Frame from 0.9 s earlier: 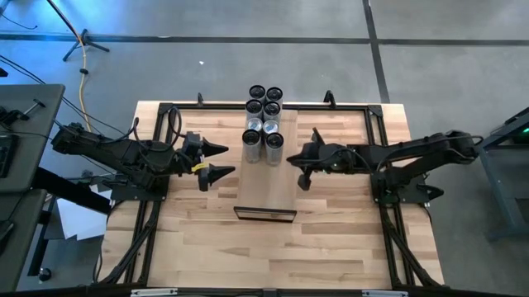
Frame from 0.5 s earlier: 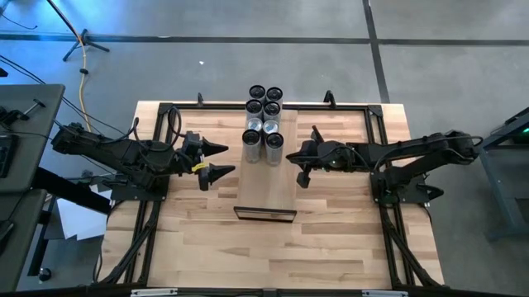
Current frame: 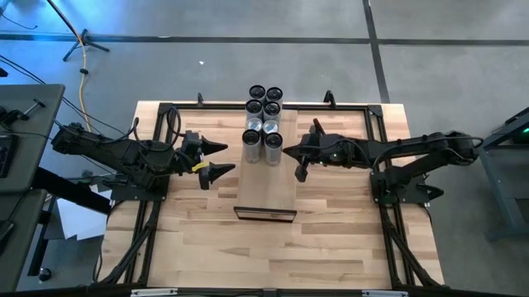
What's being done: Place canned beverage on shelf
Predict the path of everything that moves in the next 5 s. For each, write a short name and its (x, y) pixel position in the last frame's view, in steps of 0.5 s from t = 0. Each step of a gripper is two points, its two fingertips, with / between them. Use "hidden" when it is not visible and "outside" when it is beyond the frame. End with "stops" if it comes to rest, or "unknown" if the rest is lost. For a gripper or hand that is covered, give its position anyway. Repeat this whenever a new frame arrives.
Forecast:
robot's left gripper: (228, 147)/(234, 164) (228, 147)/(234, 164) (225, 145)/(231, 162) (209, 133)/(210, 151) (190, 124)/(189, 148) (188, 144)/(188, 148) (197, 150)/(197, 150) (200, 154)/(200, 154) stops
robot's right gripper: (283, 150)/(283, 150) (279, 152)/(279, 152) (279, 152)/(279, 152) (286, 144)/(286, 144) (298, 131)/(298, 131) (305, 134)/(305, 134) (324, 141)/(324, 141) (327, 143)/(327, 143) (327, 144)/(327, 144) (330, 156)/(330, 156) (339, 158)/(339, 158)

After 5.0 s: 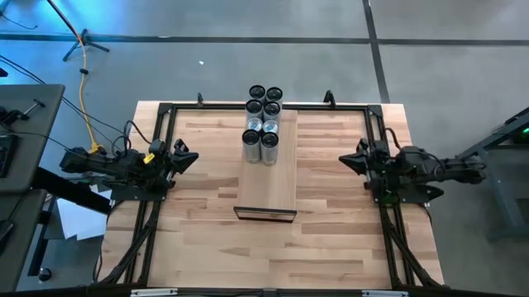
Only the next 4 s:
robot's left gripper: (199, 156)/(199, 156) (200, 157)/(200, 157) (202, 159)/(202, 159) (206, 164)/(206, 164) stops
robot's right gripper: (339, 158)/(339, 158) (337, 166)/(337, 166) (331, 171)/(331, 171) stops

